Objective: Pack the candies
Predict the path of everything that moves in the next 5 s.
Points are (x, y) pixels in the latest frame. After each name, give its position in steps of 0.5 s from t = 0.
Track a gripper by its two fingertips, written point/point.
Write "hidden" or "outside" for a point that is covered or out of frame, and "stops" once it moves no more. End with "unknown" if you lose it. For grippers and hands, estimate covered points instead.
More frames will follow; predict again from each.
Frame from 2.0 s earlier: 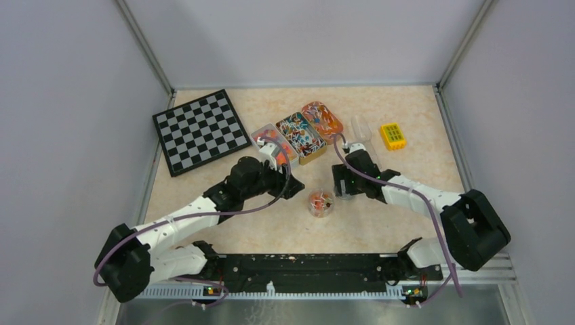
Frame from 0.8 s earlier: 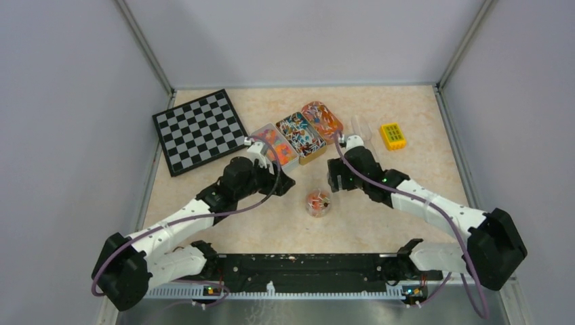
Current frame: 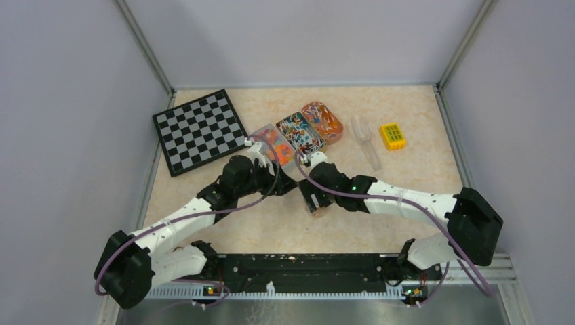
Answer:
round grey metal lid: (315, 197) (316, 199) (317, 199) (318, 199) (318, 199) (319, 200) (320, 202) (323, 205) stops
robot's left gripper: (284, 182)/(297, 183) (284, 182)/(297, 183) (285, 183)/(298, 185) (289, 188)/(301, 190) (298, 195)/(308, 196) (307, 200)/(315, 203) (309, 198)/(317, 201) (312, 200)/(321, 203) (294, 180)/(313, 185) (267, 172)/(289, 174) (266, 175)/(287, 177)
robot's right gripper: (308, 201)/(327, 190) (310, 205)/(329, 193) (310, 205)/(332, 193) (316, 199)/(338, 189) (324, 194)/(336, 190) (325, 200)/(332, 198) (325, 202)/(334, 201) (329, 202)/(336, 201) (322, 198)/(343, 193) (313, 205)/(336, 193) (312, 206)/(334, 194)

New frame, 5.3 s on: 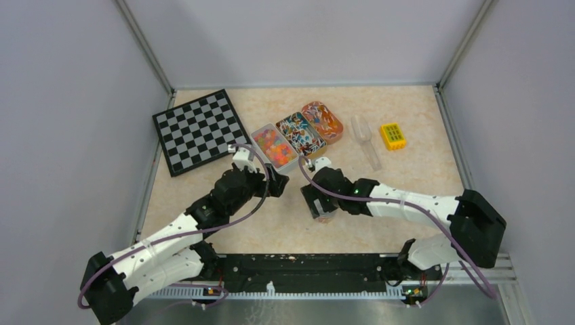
robot's left gripper: (266, 175)/(287, 177) (265, 176)/(287, 178) (265, 177)/(287, 179) (266, 178)/(287, 180) (266, 178)/(287, 180) (266, 179)/(287, 180) (268, 179)/(289, 182) (280, 187)/(299, 191) (299, 198)/(314, 205) stops
robot's right gripper: (311, 208)/(333, 195) (312, 203)/(333, 192) (314, 205)/(334, 194) (312, 208)/(331, 197) (309, 208)/(329, 196) (306, 210)/(327, 197) (308, 209)/(330, 197) (311, 198)/(331, 189) (323, 207)/(338, 203) stops

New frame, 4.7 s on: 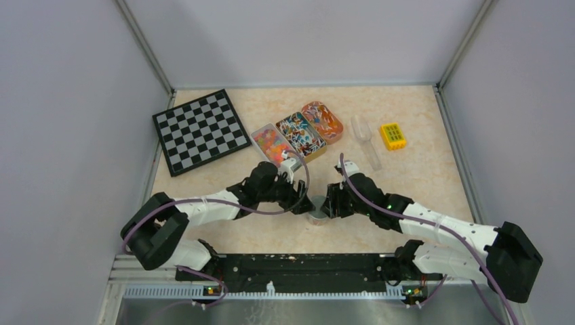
robot's left gripper: (304, 201)/(315, 207) (305, 200)/(313, 204) (305, 204)/(314, 207) (305, 205)/(314, 208) (307, 201)/(312, 202) (300, 215)/(312, 217) (301, 219)/(311, 221) (303, 229)/(305, 230) (294, 214)/(304, 215) (299, 203)/(308, 204) (302, 207)/(306, 208)
robot's right gripper: (321, 207)/(332, 205) (328, 202)/(332, 201) (324, 202)/(330, 201) (323, 209)/(331, 207) (324, 210)/(328, 210) (323, 212)/(327, 211) (321, 214)/(328, 213) (322, 215)/(326, 215) (324, 209)/(329, 209) (323, 203)/(326, 203) (320, 213)/(320, 213)

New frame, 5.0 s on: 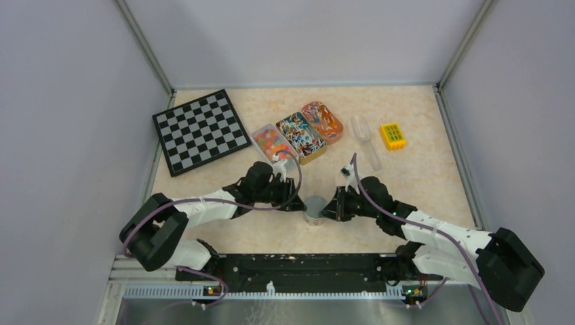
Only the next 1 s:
robot's left gripper: (302, 207)/(306, 208) (296, 168)/(312, 174) (266, 143)/(287, 156)
robot's right gripper: (320, 213)/(320, 213) (320, 185)/(337, 179) (361, 161)/(386, 160)

